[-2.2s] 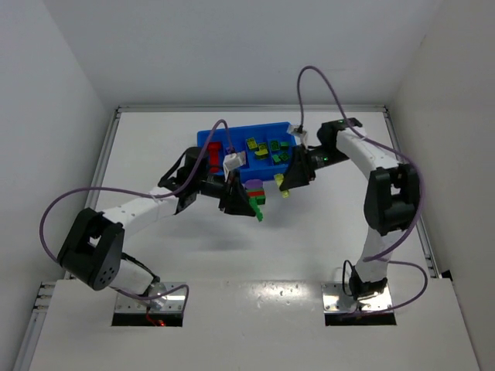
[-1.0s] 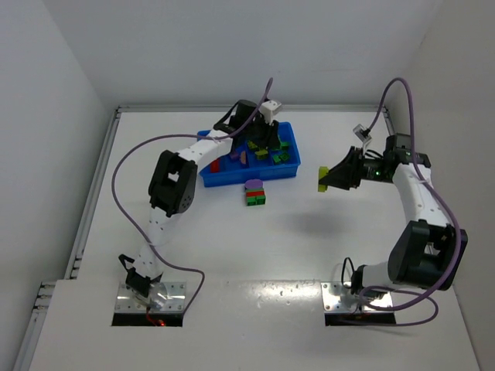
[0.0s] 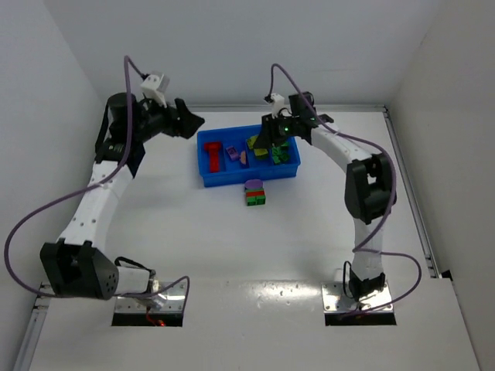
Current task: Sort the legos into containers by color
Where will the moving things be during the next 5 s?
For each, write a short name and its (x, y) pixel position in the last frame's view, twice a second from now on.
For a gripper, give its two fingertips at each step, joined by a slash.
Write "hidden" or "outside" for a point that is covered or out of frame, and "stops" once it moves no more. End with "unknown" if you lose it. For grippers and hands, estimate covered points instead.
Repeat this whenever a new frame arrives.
lime green brick: (254, 142) (260, 149) stops
rounded purple brick: (254, 185) (254, 185) (254, 185) (254, 185) (253, 185) (252, 185) (251, 185) (250, 186) (249, 186) (248, 192) (246, 207)
flat green plate: (255, 190) (255, 190) (255, 190) (255, 190) (255, 190) (255, 190) (253, 191) (252, 191) (251, 192) (250, 197) (254, 205)
red brick: (255, 194) (255, 194) (255, 194) (255, 194) (255, 194) (255, 194) (254, 194) (253, 195) (252, 196) (251, 201) (255, 208)
small green brick: (261, 200) (261, 200) (261, 200) (261, 200) (261, 200) (261, 200) (260, 201) (259, 201) (258, 201) (256, 207) (262, 214)
small green brick: (251, 201) (251, 201) (251, 201) (251, 201) (251, 201) (251, 201) (251, 201) (250, 202) (250, 202) (248, 207) (249, 222)
robot's left gripper: (184, 112)/(204, 119) (192, 149)/(209, 159) (196, 155)/(211, 165) (198, 157)/(212, 166) (202, 159)/(215, 167) (203, 161)/(215, 169) (204, 162)/(216, 170) (204, 162)/(216, 169) (204, 161)/(216, 168) (204, 161)/(216, 168) (214, 181)/(219, 186)
robot's right gripper: (255, 146)/(260, 144) (250, 153)/(264, 147) (266, 160)/(273, 148) (273, 201)/(274, 191) (265, 206)/(267, 191) (263, 205)/(265, 190) (259, 208)/(260, 193) (257, 202)/(259, 187) (256, 203)/(256, 191) (254, 204)/(254, 201) (264, 219)/(264, 216)

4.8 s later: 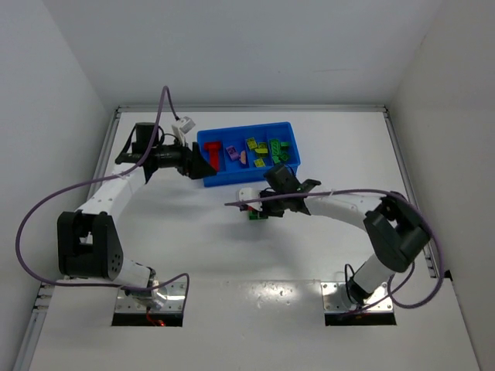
rounded purple brick: (252, 200) (238, 215) (229, 213) (230, 211) (230, 209) (230, 209) hidden (230, 215) (223, 206) (207, 188) (189, 170)
flat green plate: (254, 205) hidden hidden hidden hidden (234, 216) hidden (234, 222) (228, 213) (213, 193) (196, 175)
red brick: (255, 208) hidden hidden hidden hidden hidden hidden (237, 226) (231, 217) (216, 197) (199, 177)
small green brick: (262, 214) hidden hidden hidden hidden hidden hidden hidden (248, 266) (249, 255) (249, 255)
small green brick: (254, 215) (242, 231) hidden hidden hidden hidden hidden (237, 232) (231, 224) (217, 204) (201, 184)
robot's left gripper: (206, 164)/(216, 172) (221, 187)/(223, 190) (226, 198)/(229, 200) (227, 202)/(231, 205) (230, 203)/(232, 205) (231, 205)/(232, 206) (232, 209)/(233, 211) (228, 214)/(229, 217) (220, 205)/(222, 209) (200, 188)/(206, 192) (179, 168)/(186, 170)
robot's right gripper: (262, 213)/(262, 210) (255, 228)/(254, 225) (241, 228)/(239, 225) (243, 224)/(241, 221) (242, 223)/(241, 219) (243, 222)/(242, 219) (243, 230)/(237, 200) (238, 199)/(249, 169) (255, 199)/(269, 175) (265, 244)/(267, 227) (257, 274)/(252, 249)

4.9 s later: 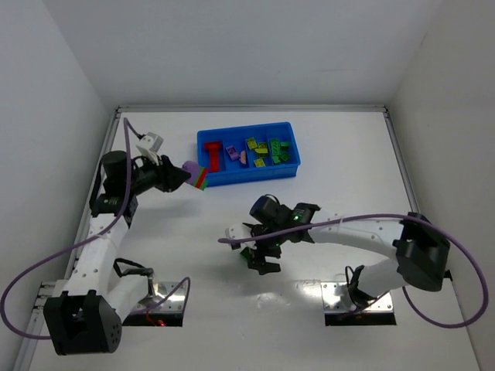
rounded purple brick: (191, 171) (180, 166) (179, 166) (178, 167) (178, 167) (180, 164) (181, 161) (191, 160) (199, 162) (204, 165) (206, 167)
flat green plate: (198, 175) (187, 171) (186, 171) (186, 171) (186, 172) (187, 168) (189, 165) (199, 163) (206, 165) (211, 168) (213, 171)
red brick: (201, 178) (191, 172) (190, 173) (190, 173) (190, 173) (191, 170) (193, 166) (204, 164) (211, 166) (216, 170) (218, 173)
small green brick: (249, 255) (249, 255) (250, 257) (252, 213) (254, 166) (267, 159) (282, 155) hidden hidden hidden hidden
small green brick: (203, 185) (194, 179) (193, 180) (193, 180) (193, 180) (195, 177) (197, 174) (208, 172) (216, 174) (221, 178) (222, 181)
robot's left gripper: (183, 170)/(190, 173) (171, 166)/(178, 168) (171, 167)/(177, 169) (170, 166)/(176, 168) (170, 167)/(176, 168) (171, 164)/(177, 165) (172, 163)/(178, 164) (185, 160)/(187, 159) (201, 164)/(201, 164) stops
robot's right gripper: (259, 273)/(254, 248) (249, 272)/(245, 244) (246, 267)/(246, 240) (245, 253)/(247, 243) (252, 175)/(256, 168) (278, 138)/(284, 134) (271, 148)/(285, 139) (246, 175)/(251, 162) (231, 175)/(233, 169) (225, 181)/(223, 175) (222, 182)/(222, 180)

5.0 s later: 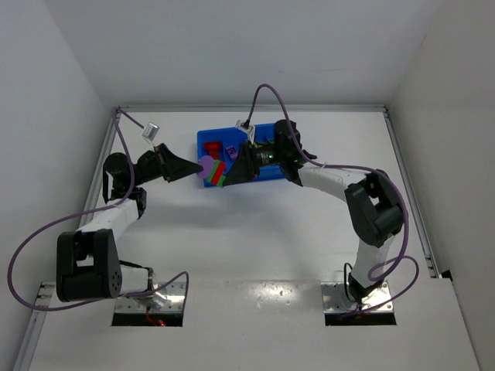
rounded purple brick: (207, 167) (200, 163) (200, 164) (200, 164) (204, 167) (211, 172) (212, 172) (196, 152) (189, 148) (182, 144) (179, 143)
flat green plate: (213, 171) (208, 166) (207, 167) (207, 167) (211, 170) (218, 176) (219, 177) (204, 155) (197, 150) (191, 146) (188, 145)
red brick: (218, 173) (213, 169) (213, 169) (213, 169) (216, 172) (222, 179) (225, 182) (235, 189) (227, 178) (218, 167) (217, 164)
small green brick: (222, 181) (252, 179) (282, 148) (286, 150) hidden hidden hidden hidden hidden (288, 150) (288, 150)
robot's left gripper: (202, 166)/(202, 166) (195, 163)/(196, 163) (194, 164)/(196, 164) (194, 164)/(196, 163) (197, 166)/(198, 166) (206, 171)/(207, 172) (209, 172)/(210, 173) (191, 151)/(193, 151) (189, 147)/(191, 147) (172, 141)/(176, 142) (172, 142)/(175, 143)
robot's right gripper: (223, 182)/(222, 180) (253, 180)/(254, 177) (279, 143)/(285, 141) (274, 148)/(291, 142) (246, 165)/(247, 158) (225, 184)/(224, 179) (219, 187)/(218, 185) (232, 197)/(232, 193) (237, 177)/(241, 173) (206, 161)/(211, 157) (208, 165)/(221, 155)

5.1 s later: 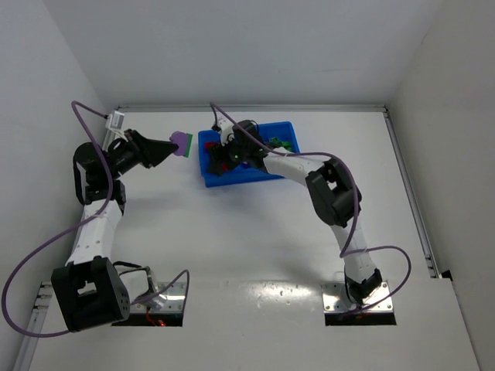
rounded purple brick: (179, 144) (180, 146) (198, 154) (192, 151) (184, 146) (191, 146) (197, 148) (212, 149) (225, 150) (237, 152) (243, 156)
flat green plate: (189, 145) (189, 148) (206, 157) (223, 159) (241, 161) (280, 140) (285, 144) stops
robot's left gripper: (172, 143)/(176, 144) (175, 146)/(177, 146) (193, 154)/(195, 155) (198, 157)/(200, 158) (180, 148)/(182, 148) (187, 146)/(190, 146) (189, 150)/(195, 151) (213, 142)/(219, 145) (241, 132)/(248, 134) (233, 137)/(251, 141) (213, 117)/(238, 123)
robot's right gripper: (208, 169)/(221, 160) (221, 161)/(224, 152) (206, 169)/(207, 160) (204, 166)/(204, 164) (232, 169)/(232, 166) (279, 141)/(285, 138) (286, 144)/(293, 141) (281, 141)/(297, 136) (300, 144)/(318, 137) (306, 147)/(325, 142) (315, 140)/(334, 137)

